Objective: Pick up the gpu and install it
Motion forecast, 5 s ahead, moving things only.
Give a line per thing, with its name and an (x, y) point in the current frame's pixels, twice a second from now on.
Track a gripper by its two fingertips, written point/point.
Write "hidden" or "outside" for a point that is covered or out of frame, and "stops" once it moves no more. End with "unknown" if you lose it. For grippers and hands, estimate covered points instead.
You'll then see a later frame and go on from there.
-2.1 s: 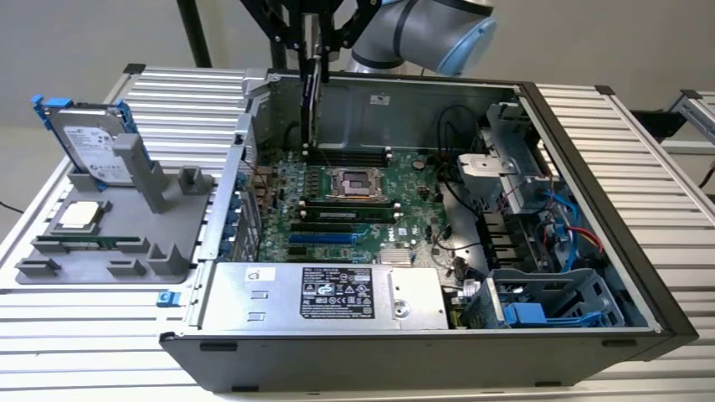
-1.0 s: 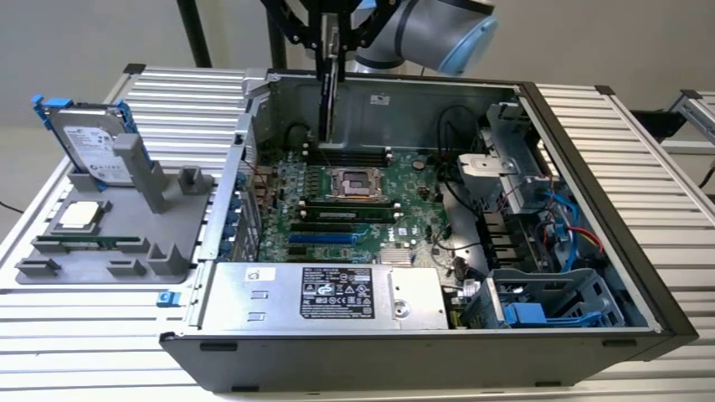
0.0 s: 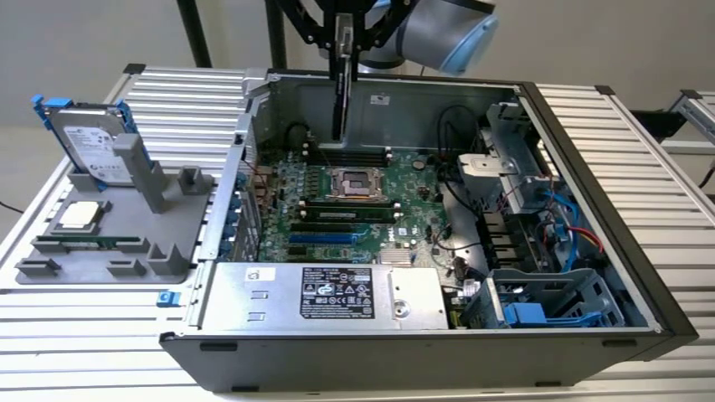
graphics card: (342, 94) (348, 94) (354, 94) (360, 93) (365, 93) stops
gripper: (344, 77)/(344, 77) (350, 77)/(350, 77) (356, 77)/(356, 77) (361, 76)/(361, 76) (366, 76)/(366, 76) stops

